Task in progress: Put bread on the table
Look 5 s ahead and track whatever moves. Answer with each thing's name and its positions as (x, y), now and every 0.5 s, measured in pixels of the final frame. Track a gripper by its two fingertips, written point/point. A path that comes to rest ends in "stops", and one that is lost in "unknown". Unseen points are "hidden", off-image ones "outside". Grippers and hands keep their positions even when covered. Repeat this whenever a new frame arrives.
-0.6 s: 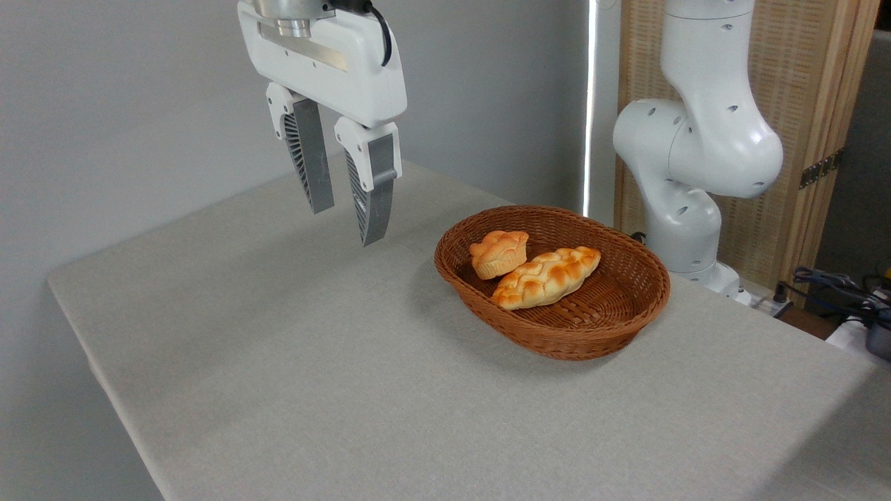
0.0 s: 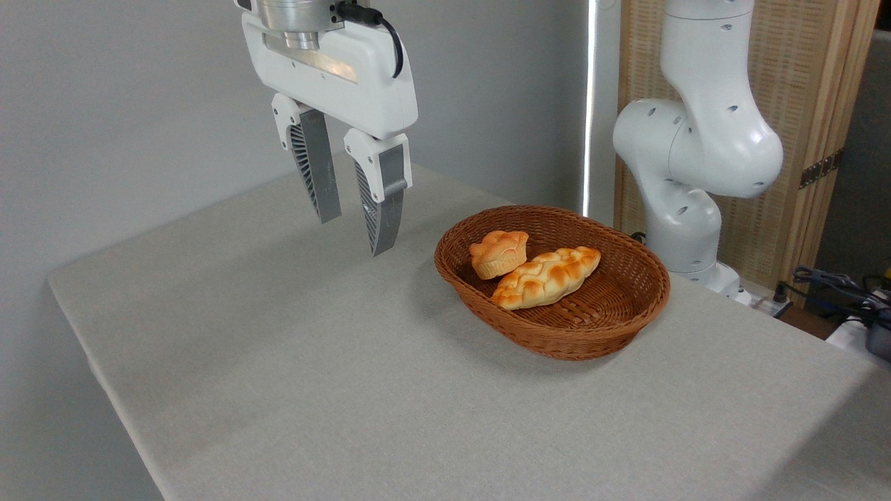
small round bread roll: (498, 255) (498, 255) (498, 255) (498, 255) (499, 255) (501, 256) (500, 256) (470, 248) (404, 254) (341, 302) (348, 317)
robot gripper: (331, 220)/(384, 252) (392, 219)/(438, 250) (453, 218)/(492, 247) (480, 233)/(509, 262) (490, 244)/(515, 269) (496, 251)/(510, 266) (496, 253)/(506, 263) (466, 242)/(476, 252) (400, 249)/(409, 258) (340, 299)/(343, 308) (340, 301)/(343, 309)

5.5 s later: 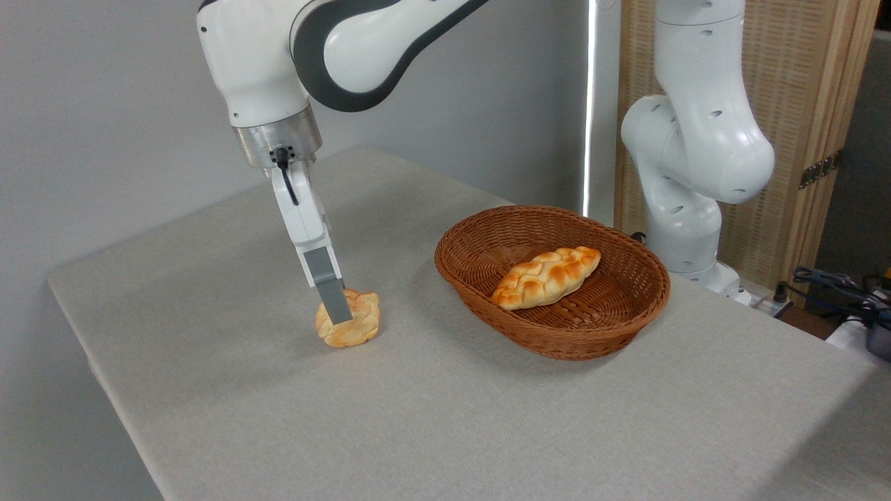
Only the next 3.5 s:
small round bread roll: (348, 319) (345, 317) (348, 295) stops
robot gripper: (340, 298)/(343, 321) (334, 288)/(336, 330) (331, 284)/(333, 328) (319, 273)/(338, 311) (306, 262)/(343, 294) (313, 247)/(362, 276) (334, 235)/(384, 266) (343, 237)/(392, 267)

